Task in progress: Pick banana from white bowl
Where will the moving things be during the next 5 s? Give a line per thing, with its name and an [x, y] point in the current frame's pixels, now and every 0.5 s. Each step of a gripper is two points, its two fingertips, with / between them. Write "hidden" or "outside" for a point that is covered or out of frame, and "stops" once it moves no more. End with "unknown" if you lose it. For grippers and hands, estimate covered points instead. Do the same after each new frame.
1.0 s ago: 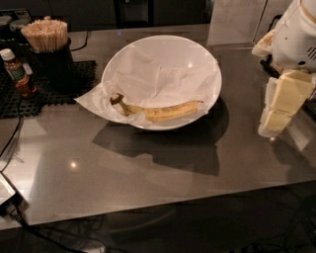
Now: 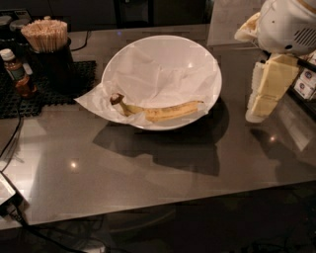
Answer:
robot gripper: [236, 37]/[253, 120] [220, 34]/[239, 111] [203, 30]/[224, 103] [192, 37]/[213, 103] [180, 44]/[202, 103] [171, 53]/[198, 111] [161, 63]/[190, 117] [161, 73]/[183, 113] [162, 83]/[177, 109] [162, 84]/[176, 111] [164, 87]/[177, 115]

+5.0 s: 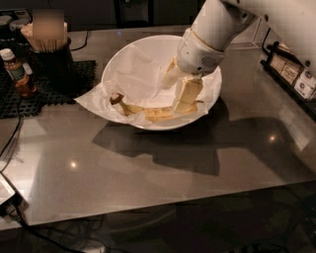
yellow banana: [157, 111] [157, 111] [157, 111] [158, 111] [158, 111] [158, 111] [156, 109] [152, 105] [147, 95] [153, 84] [167, 77]
robot gripper: [164, 87]/[177, 115] [166, 92]/[178, 118] [167, 96]/[179, 120] [167, 100]/[178, 121] [166, 103]/[175, 121] [165, 107]/[172, 121] [163, 105]/[170, 118] [162, 99]/[169, 113] [157, 86]/[165, 103] [164, 73]/[172, 93] [181, 64]/[187, 88]

